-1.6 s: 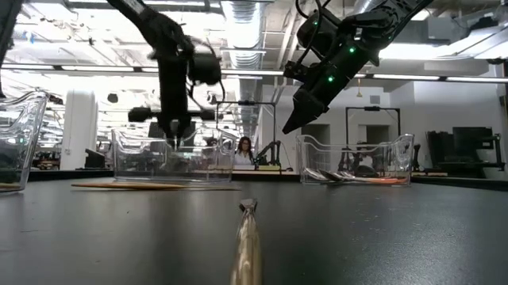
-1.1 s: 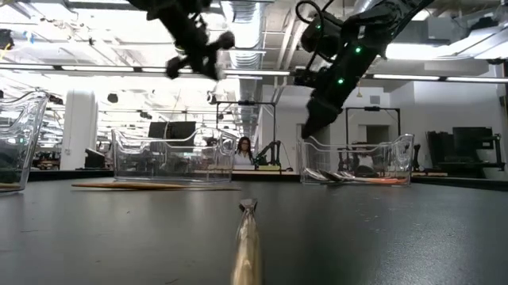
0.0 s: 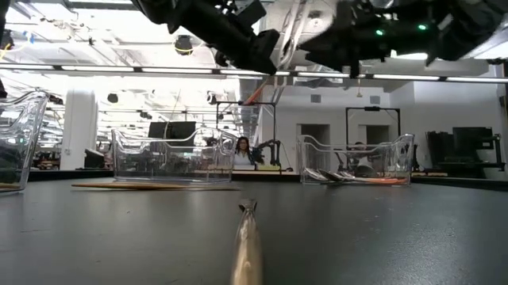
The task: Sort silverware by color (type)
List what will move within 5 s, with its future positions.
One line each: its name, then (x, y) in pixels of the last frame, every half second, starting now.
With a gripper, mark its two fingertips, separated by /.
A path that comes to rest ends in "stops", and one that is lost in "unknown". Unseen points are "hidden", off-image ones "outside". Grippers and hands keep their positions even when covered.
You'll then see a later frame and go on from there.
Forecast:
orange plastic utensil: (268, 80) (268, 81) (288, 91) (338, 112) (348, 141) (349, 171) (349, 177) stops
gold knife: (156, 187) (156, 187) (156, 187) (156, 187) (156, 187) (156, 187) (156, 187) (156, 187) (156, 187) (157, 187) (168, 180)
clear plastic bin: (174, 156) (174, 156) (174, 156) (173, 156) (168, 156) (162, 157) stops
left gripper: (273, 74)/(275, 72) (272, 77)/(274, 75) (261, 92)/(264, 90) (237, 127)/(240, 124) (229, 135)/(232, 132) (225, 136)/(229, 132) (193, 164)/(198, 162) (165, 177)/(170, 176) (161, 184)/(168, 182) (163, 189)/(171, 186) (177, 181)/(181, 179)
right gripper: (298, 47)/(305, 57) (290, 55)/(294, 61) (303, 67)/(306, 70) (348, 85)/(351, 87) (358, 104)/(367, 105) (359, 124)/(375, 122) (332, 111)/(344, 113) (319, 104)/(330, 107) (314, 112)/(326, 116) (310, 118)/(324, 122) (307, 108)/(318, 114)

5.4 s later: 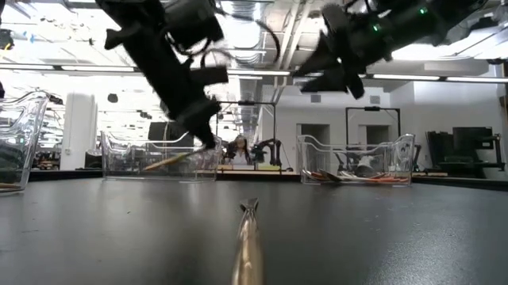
gold knife: (192, 153) (236, 94) (241, 96) (247, 94) (258, 81) (250, 78) (222, 82) (194, 87) (173, 90) (179, 85) (177, 106)
left gripper: (211, 148)/(214, 146) (245, 87)/(248, 84) (250, 84)/(253, 81) (256, 83)/(259, 79) (263, 87)/(268, 81) (257, 89)/(261, 84) (229, 92)/(233, 88) (200, 96)/(204, 92) (179, 98)/(182, 94) (183, 93)/(186, 90) (180, 106)/(183, 104)
right gripper: (292, 75)/(300, 90) (266, 55)/(275, 75) (264, 56)/(268, 66) (261, 52)/(262, 56) (257, 35)/(258, 39) (261, 35)/(261, 39) (281, 58)/(283, 62) (302, 82)/(304, 85) (321, 103)/(324, 106) (336, 115)/(339, 119) (342, 119)/(346, 123)

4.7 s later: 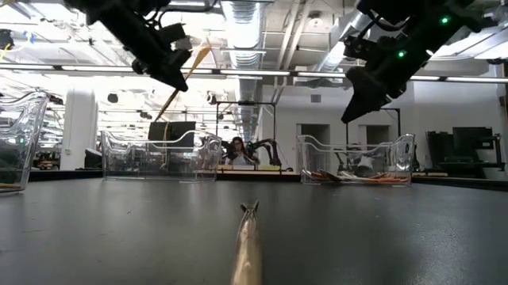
gold knife: (182, 82) (174, 122) (167, 159) (167, 159) (167, 159) (167, 160) (168, 160) (167, 164) (160, 174) stops
left gripper: (184, 91)/(187, 89) (177, 116)/(180, 114) (171, 138)/(175, 137) (182, 124)/(186, 123) (176, 136)/(179, 135) (173, 147)/(176, 145) (171, 156)/(175, 154) (177, 155)/(181, 153) (200, 123)/(203, 121) (241, 94)/(244, 89) (245, 96)/(249, 90)
right gripper: (341, 120)/(345, 123) (342, 119)/(346, 123) (344, 119)/(348, 123) (367, 131)/(371, 134) (362, 126)/(366, 129) (359, 123)/(363, 126) (357, 122)/(361, 125) (360, 123)/(364, 126) (368, 128)/(373, 131) (460, 149)/(467, 151) outside

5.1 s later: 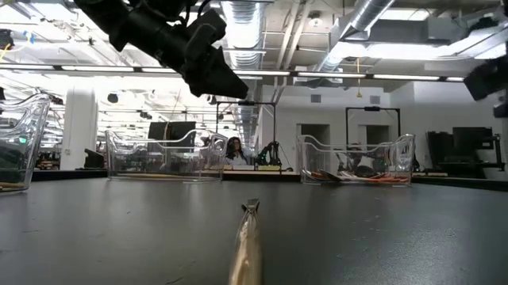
gold knife: hidden hidden hidden (465, 197) (447, 197) (445, 197) (431, 196) (417, 196) (414, 196) stops
left gripper: (244, 98)/(248, 92) (243, 99)/(247, 92) (241, 101)/(246, 94) (239, 102)/(244, 96) (235, 107)/(240, 101) (228, 114)/(233, 109) (224, 117)/(231, 112) stops
right gripper: outside outside outside (447, 175)/(455, 178) (385, 158)/(394, 163) (387, 174)/(398, 180) (397, 192)/(404, 196) (381, 139)/(388, 142) (408, 165)/(417, 170) (418, 198)/(432, 203) (414, 191)/(422, 194)

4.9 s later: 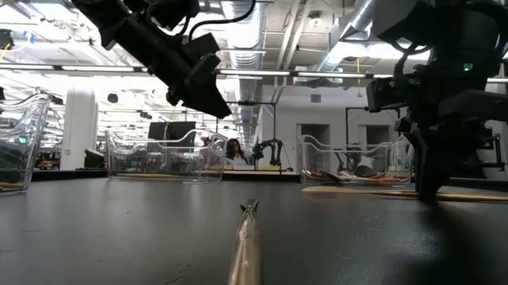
gold knife: (413, 194) (414, 194) (414, 194) (413, 197) (413, 200) (410, 200) (402, 199) (405, 199) (424, 198) (438, 199) (445, 198)
right gripper: (420, 199)/(429, 201) (389, 162)/(396, 166) (391, 188)/(397, 191) (385, 169)/(391, 172) (375, 135)/(382, 139) (322, 169)/(331, 174) (322, 196)/(329, 199) (328, 191)/(334, 194) (352, 182)/(358, 185) (384, 191)/(391, 195) (393, 180)/(399, 183)

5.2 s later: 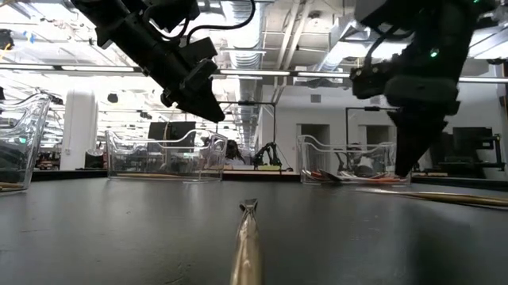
left gripper: (217, 122)/(225, 117) (216, 123)/(223, 119) (214, 124)/(221, 120) (213, 126)/(219, 121) (211, 126)/(218, 121) (215, 120)/(222, 116) (223, 113)/(229, 108) (223, 116)/(229, 110) (219, 119)/(225, 114) stops
right gripper: (396, 175)/(402, 178) (411, 185)/(422, 188) (426, 196)/(441, 198) (442, 202)/(456, 204) (453, 201)/(461, 203) (433, 183)/(442, 186) (399, 155)/(408, 157) (405, 171)/(414, 174) (426, 200)/(434, 203) (417, 182)/(425, 183) (401, 170)/(407, 172)

